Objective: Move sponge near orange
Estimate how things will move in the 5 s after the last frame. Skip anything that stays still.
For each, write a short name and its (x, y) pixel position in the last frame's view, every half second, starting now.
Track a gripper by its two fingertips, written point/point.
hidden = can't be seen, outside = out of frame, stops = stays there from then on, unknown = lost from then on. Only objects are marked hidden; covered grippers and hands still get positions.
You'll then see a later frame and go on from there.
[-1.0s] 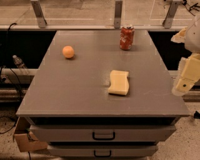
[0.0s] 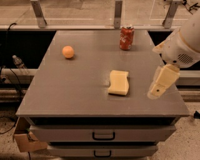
yellow sponge: (119, 82) (119, 82) (119, 82) (119, 82) (118, 84) (117, 83) (118, 72) (116, 63) (110, 62) (98, 58) (94, 55)
robot gripper: (152, 97)/(154, 50) (132, 103)/(139, 59) (119, 108)/(129, 66) (116, 106)/(126, 68) (114, 103)/(123, 71) (115, 97)/(121, 73) (116, 85)/(122, 63) (116, 77)/(122, 53) (110, 76)/(116, 52) (100, 70)/(103, 49) (95, 66)/(98, 47)

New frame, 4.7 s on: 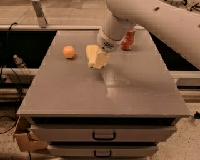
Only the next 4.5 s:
yellow sponge: (95, 56) (94, 54) (92, 54) (90, 54) (87, 54) (86, 55) (85, 56) (85, 57) (84, 59) (84, 60)
robot gripper: (97, 68)/(100, 48) (95, 65)/(98, 46) (93, 64)/(96, 46) (91, 63)/(94, 46) (89, 63)/(92, 47) (88, 64)/(91, 48) (87, 65)/(90, 49) (86, 66)/(89, 48) (86, 69)/(90, 47) (89, 72)/(93, 46)

